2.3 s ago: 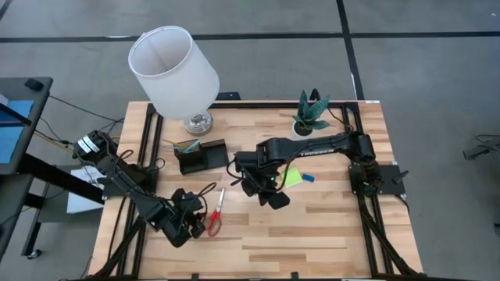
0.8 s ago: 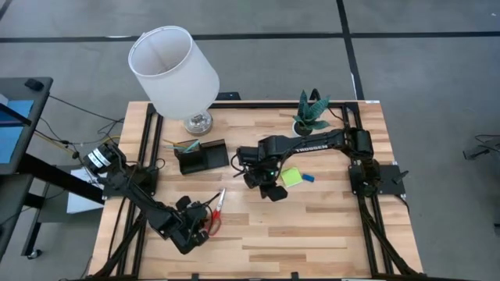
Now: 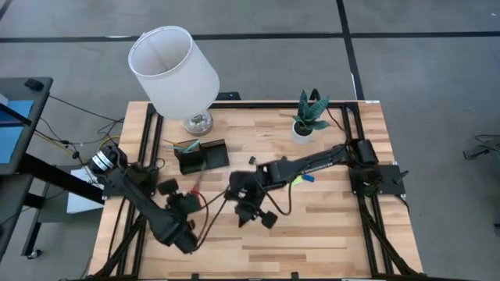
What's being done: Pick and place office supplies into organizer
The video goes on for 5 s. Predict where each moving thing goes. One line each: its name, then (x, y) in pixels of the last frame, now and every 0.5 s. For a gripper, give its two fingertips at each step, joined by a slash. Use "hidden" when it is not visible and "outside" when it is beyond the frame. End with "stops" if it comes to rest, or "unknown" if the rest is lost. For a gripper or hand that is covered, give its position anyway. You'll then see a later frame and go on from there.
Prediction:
red-handled scissors: (197, 187) (192, 165) (177, 159) (193, 165) (186, 164) (189, 174) (192, 184) (195, 187) (197, 187) (199, 188) (201, 184)
robot's left gripper: (184, 195)/(185, 196) (180, 175)/(180, 175) (167, 164)/(167, 164) (182, 168)/(182, 169) (176, 166)/(177, 166) (182, 174)/(183, 175) (181, 189)/(181, 190) (181, 189)/(182, 189) (185, 189)/(186, 190) (188, 189)/(188, 190) (192, 180)/(194, 182)
robot's right gripper: (240, 227)/(240, 227) (251, 252)/(251, 252) (251, 253)/(251, 253) (249, 252)/(249, 252) (249, 252)/(249, 252) (241, 245)/(241, 245) (208, 197)/(208, 197) (203, 203)/(202, 197) (192, 199)/(192, 190) (190, 194)/(190, 187) (193, 190)/(193, 188)

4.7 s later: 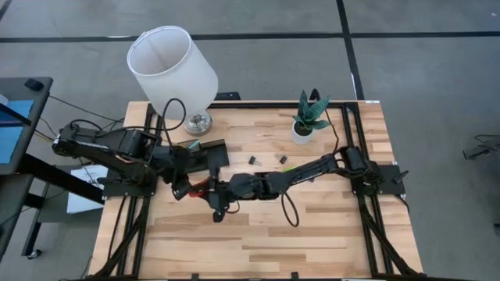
red-handled scissors: (200, 188) (202, 182) (192, 147) (186, 141) (184, 144) (179, 147) stops
robot's left gripper: (191, 186)/(192, 187) (191, 170)/(193, 173) (187, 170)/(188, 175) (182, 178)/(183, 183) (181, 175)/(183, 180) (181, 176)/(183, 180) (182, 171)/(184, 176) (190, 161)/(192, 165) (198, 163)/(201, 167) (200, 170)/(203, 174) (201, 170)/(203, 174)
robot's right gripper: (190, 194)/(190, 191) (193, 181)/(193, 180) (184, 147)/(184, 146) (179, 137)/(180, 135) (178, 141)/(178, 139) (174, 150)/(176, 142) (217, 182)/(215, 175) (269, 167)/(268, 160) (286, 185)/(285, 179) (285, 177)/(283, 172) (279, 170)/(278, 164)

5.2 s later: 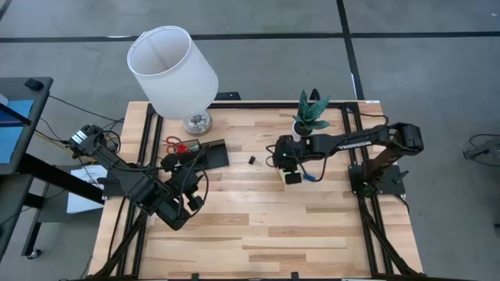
green sticky note pad: (289, 175) (287, 176) (278, 177) (227, 147) (212, 145) (211, 147) (214, 150) (217, 153) stops
robot's left gripper: (201, 170)/(203, 174) (201, 172)/(203, 175) (201, 171)/(203, 175) (201, 171)/(203, 175) (199, 169)/(202, 173) (199, 169)/(201, 173) (193, 172)/(195, 176) (186, 188)/(188, 192) (179, 201)/(180, 206) stops
robot's right gripper: (279, 166)/(278, 160) (279, 169)/(278, 164) (271, 168)/(271, 168) (227, 136)/(227, 136) (216, 133)/(216, 132) (213, 140)/(214, 138) (210, 151)/(212, 148) (225, 186)/(226, 181) (262, 182)/(264, 177) (284, 183)/(286, 177) (298, 184)/(300, 179)

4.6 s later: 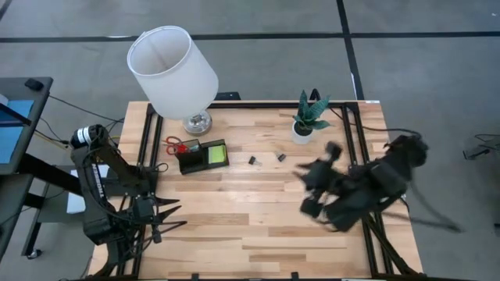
robot's left gripper: (180, 200)/(181, 205) (180, 200)/(181, 204) (179, 200)/(180, 205) (173, 209)/(174, 214) stops
robot's right gripper: (293, 172)/(295, 167) (296, 189)/(298, 184) (293, 183)/(294, 179) (290, 192)/(290, 188) (287, 190)/(288, 186) (297, 173)/(299, 168) (299, 175)/(302, 167) (304, 176)/(307, 169) (305, 177)/(308, 170) (302, 182)/(305, 176) (299, 180)/(302, 176)

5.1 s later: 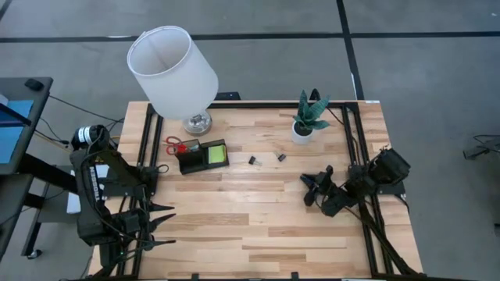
blue USB drive: (305, 180) (277, 182) (213, 162) hidden hidden hidden (194, 167) stops
robot's left gripper: (174, 208)/(175, 213) (175, 207)/(176, 212) (179, 201)/(180, 206) (181, 199)/(183, 203) (182, 199)/(183, 204) (185, 194)/(186, 199) (194, 176)/(197, 179) (191, 154)/(194, 158) (234, 166)/(233, 170) (255, 159)/(254, 163) (257, 156)/(255, 164)
robot's right gripper: (301, 180)/(302, 178) (273, 179)/(273, 179) (207, 166)/(207, 165) (184, 163)/(184, 162) (186, 164)/(187, 159) (181, 167)/(183, 159) (229, 173)/(229, 165) (280, 139)/(282, 129) (276, 178)/(278, 170) (290, 191)/(292, 184) (290, 197)/(292, 191)

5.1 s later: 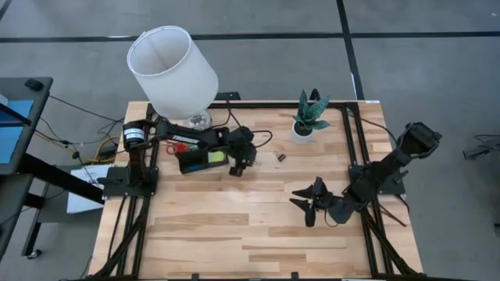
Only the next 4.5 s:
robot's left gripper: (255, 155)/(253, 164) (255, 153)/(252, 165) (253, 156)/(251, 167) (251, 161)/(251, 166) (238, 161)/(239, 167) (186, 154)/(188, 160) (182, 157)/(184, 163) (185, 154)/(188, 162) (203, 161)/(206, 170) (227, 158)/(229, 167)

